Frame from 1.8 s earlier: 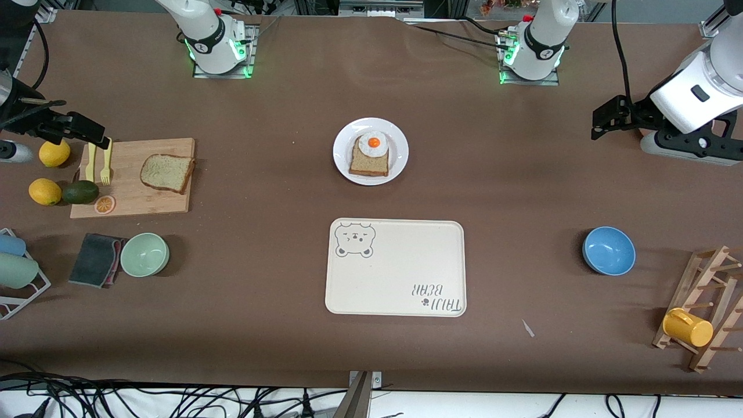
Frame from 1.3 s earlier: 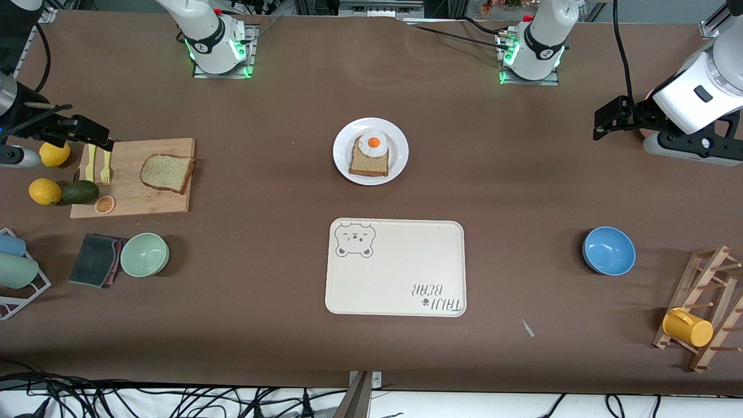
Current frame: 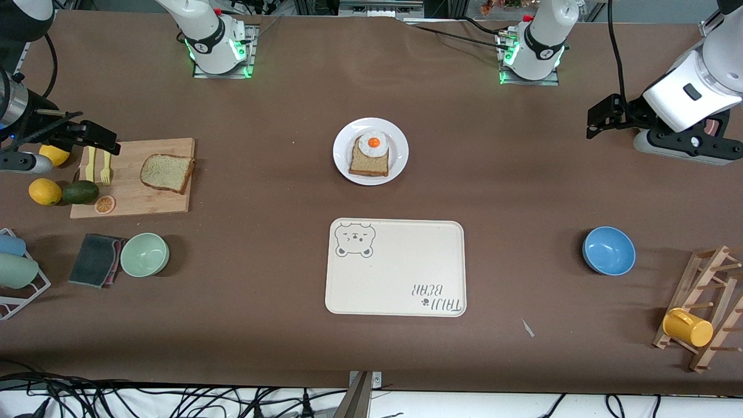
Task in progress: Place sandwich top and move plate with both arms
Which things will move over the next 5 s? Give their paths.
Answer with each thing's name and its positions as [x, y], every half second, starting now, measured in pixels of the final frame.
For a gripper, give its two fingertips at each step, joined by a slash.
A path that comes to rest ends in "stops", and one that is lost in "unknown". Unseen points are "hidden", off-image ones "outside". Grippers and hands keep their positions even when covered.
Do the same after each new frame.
plain bread slice: [167, 173] [167, 173] [167, 173] hidden hidden [167, 173] [165, 173] [164, 174] [163, 174] [171, 173] [210, 164]
robot's right gripper: [73, 147]/[117, 150] [80, 154]/[123, 157] [107, 165]/[147, 168] [143, 165]/[181, 167] [162, 161]/[196, 166] [170, 161]/[201, 168] [177, 162]/[204, 168] [177, 160]/[200, 166] [179, 161]/[187, 163] [182, 163]/[185, 164] [232, 143]/[235, 143]

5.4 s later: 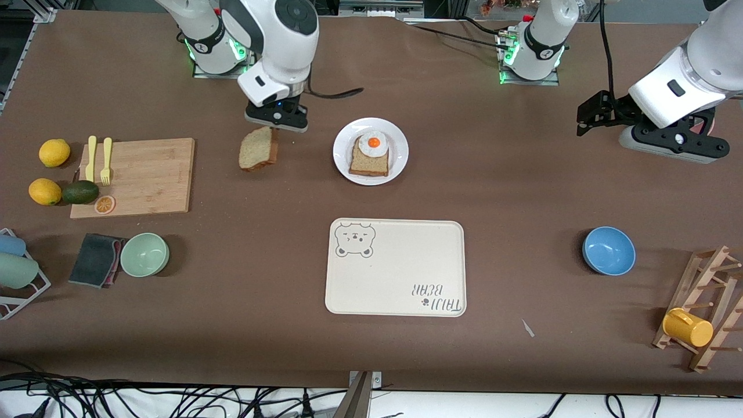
plain bread slice: [258, 149] [305, 157] [345, 157] [354, 156] [362, 155] [368, 156] stops
robot's left gripper: [580, 131]/[628, 141] [581, 131]/[629, 141] [583, 131]/[630, 141] [585, 132]/[633, 142] [582, 131]/[630, 141] [583, 131]/[631, 141] [574, 124]/[621, 135] [562, 115]/[609, 127] [569, 117]/[616, 128] [580, 121]/[628, 131] [528, 154]/[568, 164]
robot's right gripper: [271, 126]/[274, 127] [321, 137]/[325, 138] [361, 134]/[364, 135] [377, 129]/[380, 130] [375, 130]/[382, 132] [360, 127]/[390, 135] [301, 145]/[337, 154] [228, 153]/[265, 165] [131, 147]/[172, 157] [88, 161]/[127, 169] [87, 168]/[127, 176]

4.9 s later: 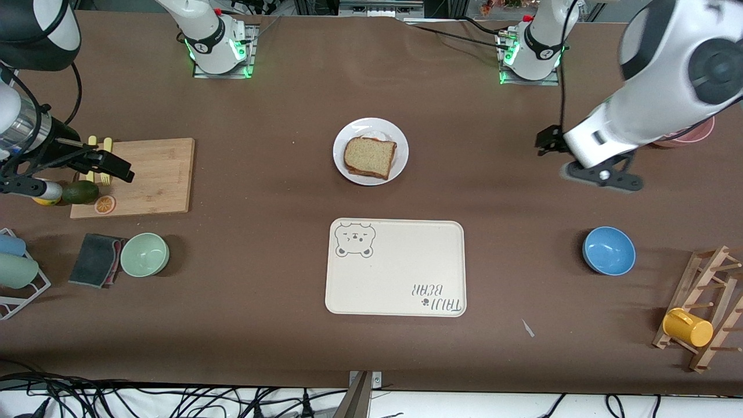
robot's left gripper: [539, 151]/[579, 161] [523, 151]/[562, 163] [499, 150]/[535, 163] [452, 155]/[482, 166] [414, 157]/[441, 165] [398, 153]/[420, 161] [401, 148]/[419, 156] [400, 150]/[415, 155] [395, 150]/[408, 154] [396, 150]/[404, 152] [397, 150]/[401, 151]
robot's right gripper: [90, 170]/[130, 178] [79, 166]/[120, 174] [83, 173]/[125, 180] [63, 175]/[106, 186] [60, 174]/[104, 187] [62, 178]/[105, 190] [62, 179]/[105, 191] [68, 178]/[109, 190] [73, 173]/[115, 184] [66, 169]/[109, 178] [68, 165]/[111, 173]

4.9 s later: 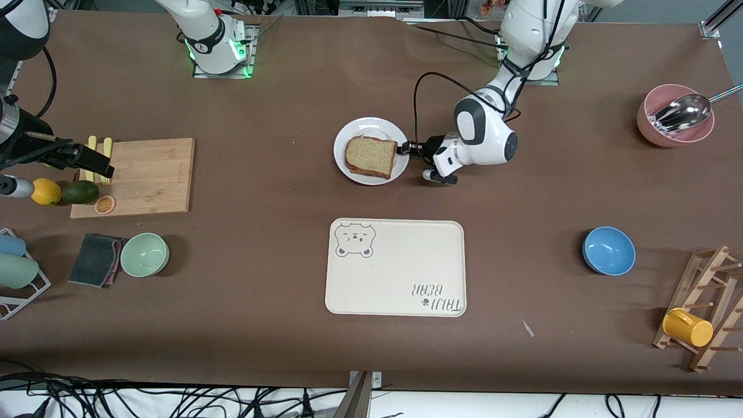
plain bread slice: [370, 156] [368, 157] [369, 162] [368, 172] [370, 194] [372, 218] [375, 244] [380, 261] stops
white round plate: [371, 151] [370, 152] [371, 157] [371, 166] [371, 187] [373, 210] [377, 236] [380, 252] stops
bread slice with fried egg: [371, 156] [369, 157] [370, 160] [369, 170] [370, 190] [372, 214] [375, 240] [379, 257] stops
robot's left gripper: [397, 150]/[402, 151] [396, 149]/[398, 150] [396, 149]/[398, 150] [398, 160]/[399, 160] [399, 176]/[399, 176] [408, 203]/[408, 203] [406, 229]/[407, 229] [409, 240]/[410, 240] [405, 242]/[410, 242] [410, 239]/[418, 240] [440, 224]/[459, 231]

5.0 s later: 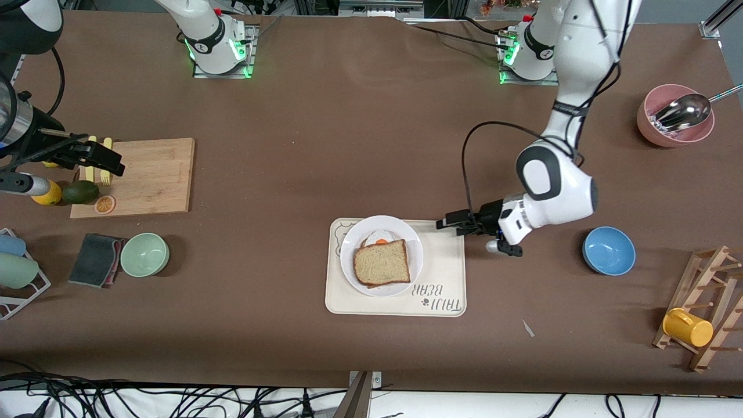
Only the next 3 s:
robot's left gripper: [438, 225]/[456, 231] [489, 208]/[507, 218] [538, 178]/[568, 194] [584, 148]/[623, 165] [601, 119]/[648, 131] [607, 124]/[654, 126] [605, 129]/[652, 129]

